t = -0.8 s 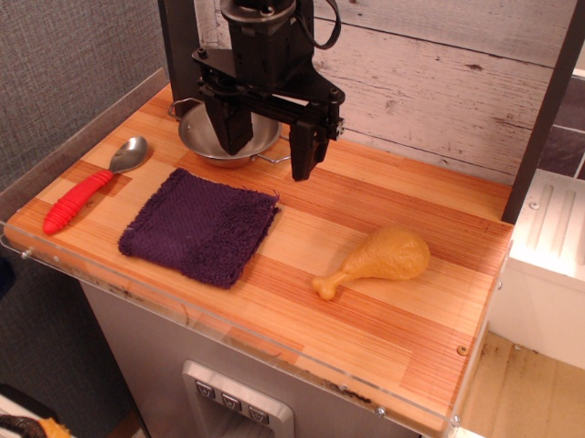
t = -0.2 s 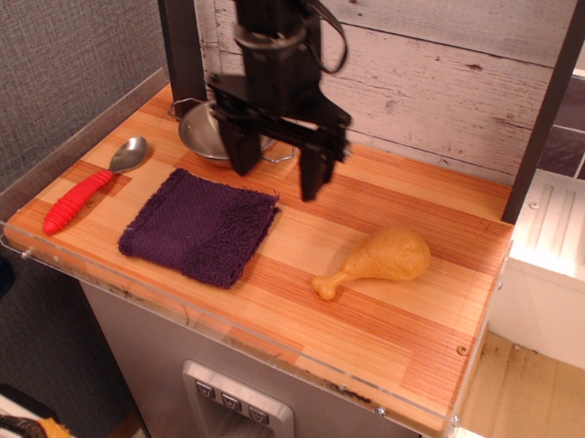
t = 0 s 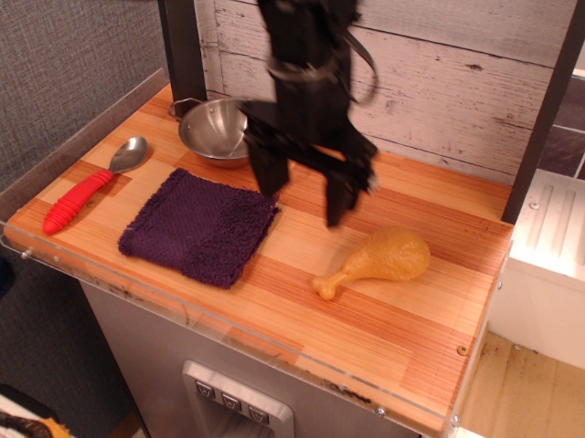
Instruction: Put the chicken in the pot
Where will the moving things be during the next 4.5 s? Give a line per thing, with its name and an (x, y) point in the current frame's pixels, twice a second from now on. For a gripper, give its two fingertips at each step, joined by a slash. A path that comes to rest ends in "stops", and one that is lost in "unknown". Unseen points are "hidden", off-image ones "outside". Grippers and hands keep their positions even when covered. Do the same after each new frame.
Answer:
orange toy chicken drumstick: (382, 258) (382, 258) (381, 258) (380, 256) (311, 161) (212, 99) (213, 115) (235, 137) stops
black robot gripper: (271, 194)/(334, 225) (289, 246)/(343, 285) (303, 282)/(345, 318) (312, 291)/(338, 312) (250, 205)/(278, 217) (164, 147)/(193, 153) (159, 140)/(198, 146) (170, 131)/(222, 139) (170, 113)/(228, 125) (181, 120)/(239, 134)

